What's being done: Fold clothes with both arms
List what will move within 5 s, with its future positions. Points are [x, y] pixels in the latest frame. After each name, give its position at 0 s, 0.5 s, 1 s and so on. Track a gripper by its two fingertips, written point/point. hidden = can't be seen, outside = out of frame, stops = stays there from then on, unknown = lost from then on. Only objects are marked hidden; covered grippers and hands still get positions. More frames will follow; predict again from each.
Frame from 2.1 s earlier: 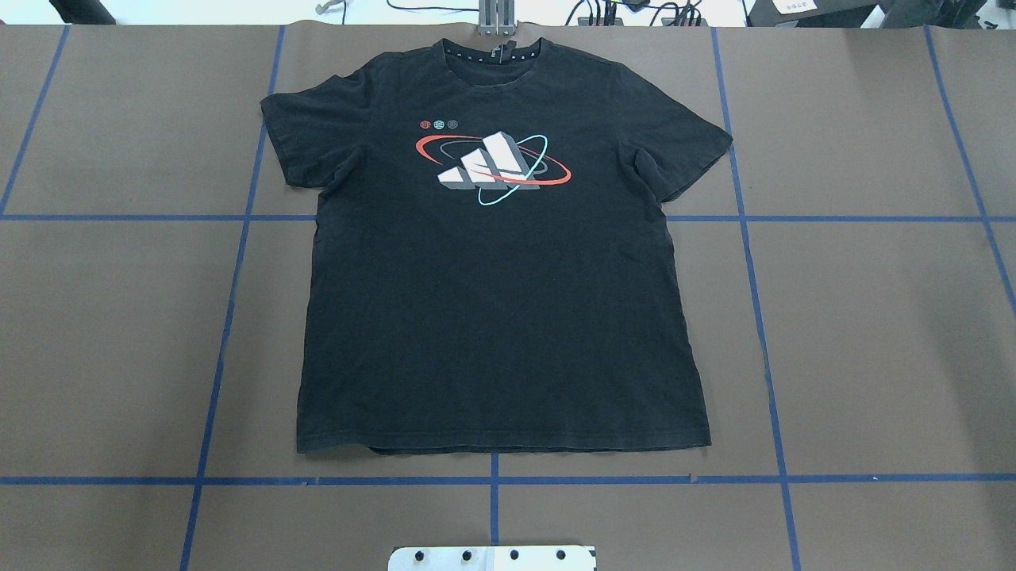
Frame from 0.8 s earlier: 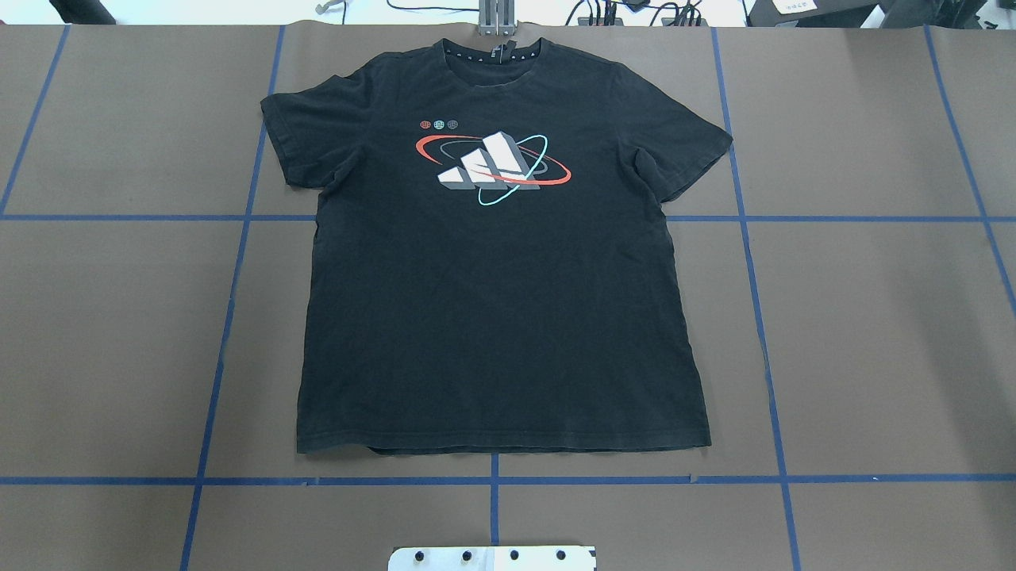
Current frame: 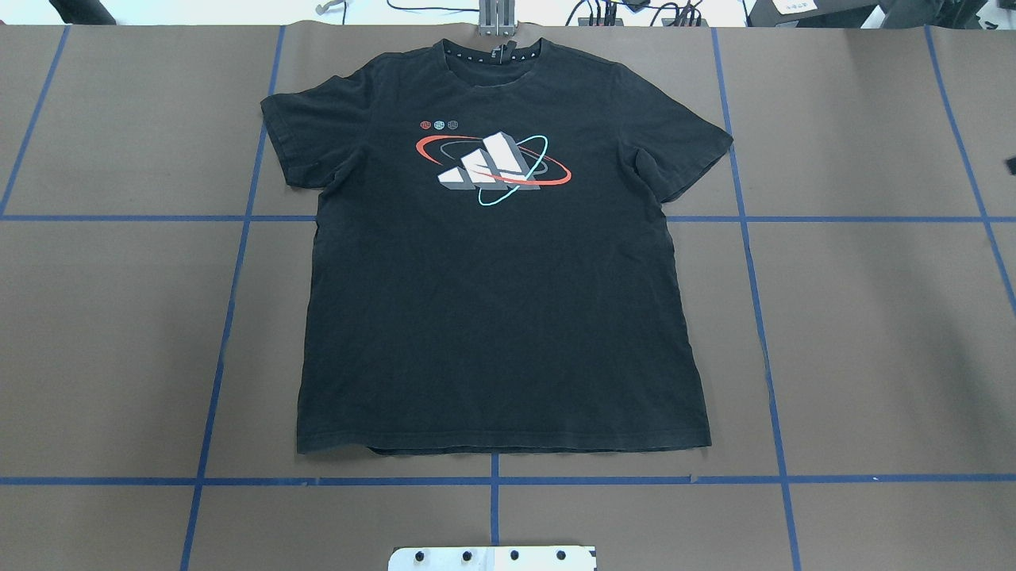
robot's left gripper: outside outside outside outside outside outside outside outside outside outside outside/[43, 107]
robot's right gripper: [1014, 168]/outside [808, 139]/[862, 122] [714, 126]/[764, 118] [697, 140]/[741, 132] [704, 146]/[743, 138] [716, 142]/[734, 138] [716, 129]/[716, 129] [665, 118]/[665, 118] [563, 128]/[563, 128] [547, 131]/[556, 133] [554, 123]/[603, 128]

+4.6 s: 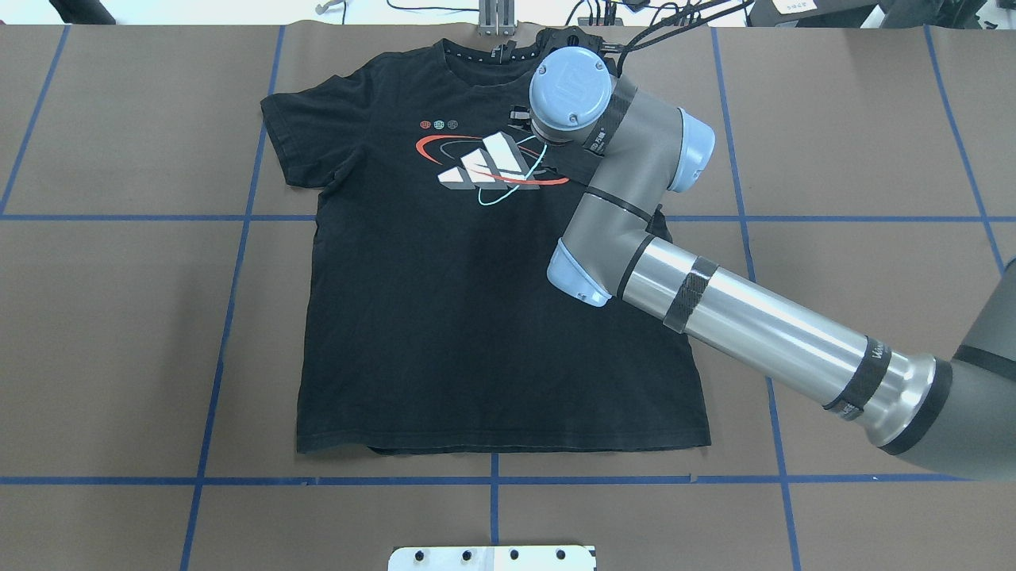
robot's left gripper: outside [2, 81]/[57, 103] [139, 77]/[190, 89] [211, 82]/[260, 88] [249, 92]/[288, 93] [255, 98]/[285, 98] [269, 103]/[287, 103] [281, 91]/[281, 91] [315, 92]/[315, 92] [399, 103]/[400, 103] [408, 100]/[410, 100]
robot's right gripper: [547, 130]/[558, 132] [559, 123]/[613, 128] [658, 128]/[718, 125] [768, 145]/[828, 133] [786, 149]/[846, 136] [787, 151]/[847, 137] [787, 151]/[846, 137] [784, 148]/[844, 135] stops

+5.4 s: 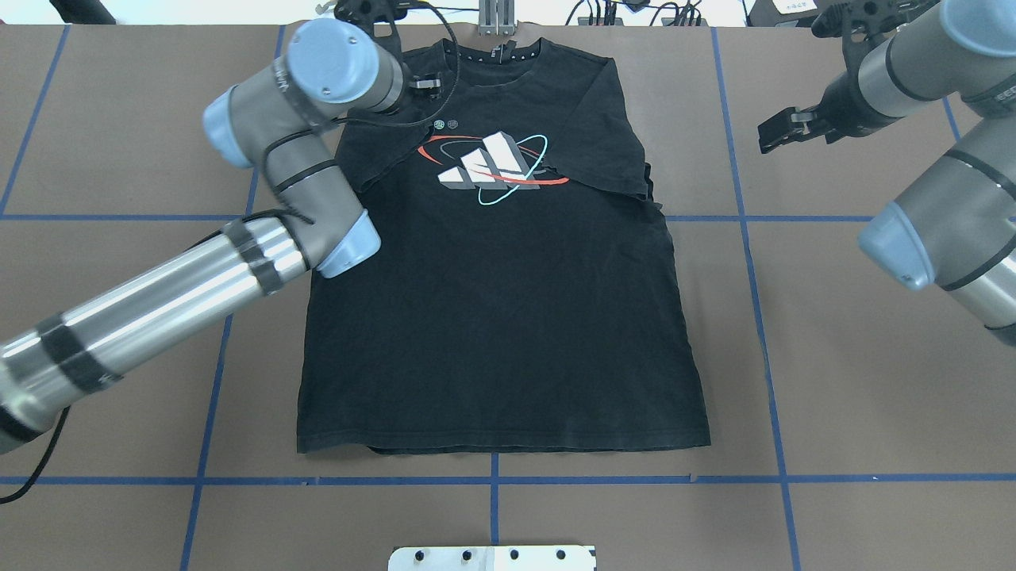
robot's left gripper: [394, 100]/[428, 97] [345, 137]/[405, 135] [325, 252]/[388, 253] [300, 358]/[362, 357] [280, 400]/[342, 398] [279, 417]/[333, 416] [282, 424]/[334, 424] [296, 430]/[331, 430] [297, 437]/[332, 437] [294, 439]/[329, 439] [304, 439]/[320, 439]
robot's right gripper: [762, 148]/[822, 138] [697, 185]/[758, 185] [677, 275]/[740, 278] [683, 359]/[749, 363] stops

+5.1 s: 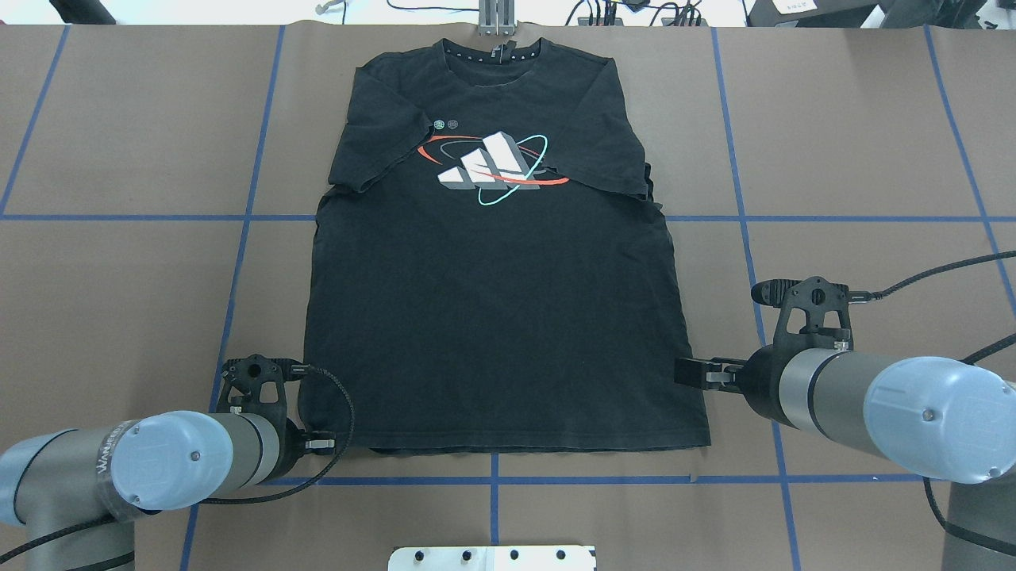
robot's right gripper: [683, 366]/[750, 370] [685, 370]/[752, 373] [684, 387]/[749, 390] [689, 407]/[747, 410] [700, 429]/[736, 431] [693, 439]/[727, 440] [694, 444]/[717, 444] [696, 443]/[713, 443] [698, 439]/[715, 439] [701, 436]/[712, 436] [701, 429]/[702, 429]

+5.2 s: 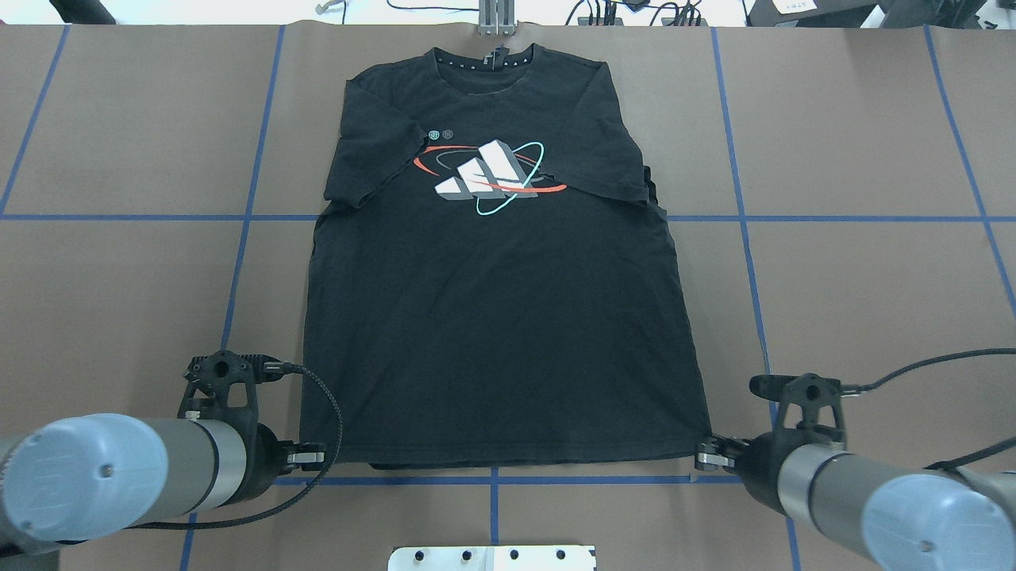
black printed T-shirt: [497, 271] [500, 288] [503, 305] [506, 321] [504, 298] [502, 279] [499, 263] [499, 253] [494, 247] stops
robot's left gripper: [308, 452]/[309, 452] [293, 537]/[295, 538] [290, 552]/[292, 552] [283, 435]/[285, 435] [290, 341]/[291, 341] [292, 260]/[294, 260] [297, 191]/[298, 191] [316, 165]/[317, 165] [312, 157]/[313, 158] [305, 143]/[314, 145] [270, 156]/[322, 168]
robot's right gripper: [708, 440]/[709, 440] [750, 547]/[751, 547] [751, 537]/[753, 537] [715, 410]/[716, 410] [709, 307]/[710, 307] [696, 222]/[697, 223] [682, 173]/[684, 173] [678, 175]/[679, 175] [687, 176]/[688, 176] [687, 173]/[690, 173] [654, 167]/[703, 173]

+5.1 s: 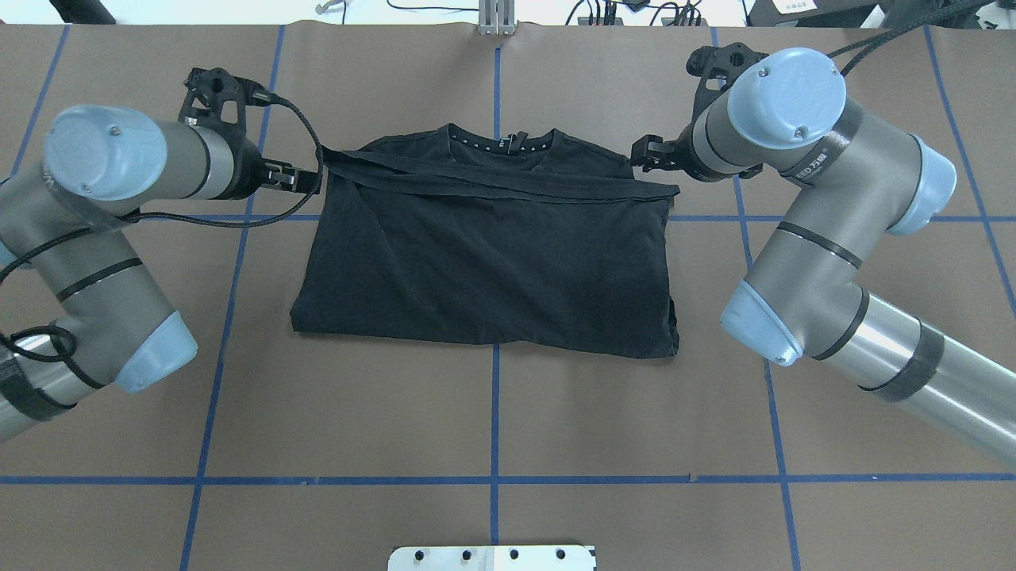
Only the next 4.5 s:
black printed T-shirt: [491, 244] [491, 244] [491, 244] [491, 244] [491, 244] [489, 246] [466, 252] [398, 243] [369, 220] [362, 216]
robot's left gripper: [259, 165]/[317, 179] [265, 242]/[321, 252] [275, 293]/[329, 300] [284, 300]/[326, 306] [302, 302]/[320, 305] [313, 313]/[314, 313] [267, 305]/[268, 305] [193, 206]/[194, 207] [203, 112]/[206, 113] [172, 93]/[216, 112]
robot's right gripper: [650, 168]/[707, 174] [641, 180]/[704, 186] [640, 182]/[704, 187] [641, 181]/[704, 187] [641, 182]/[704, 187] [640, 184]/[703, 190] [619, 202]/[682, 207] [592, 219]/[654, 224] [582, 227]/[645, 233] [548, 222]/[609, 233]

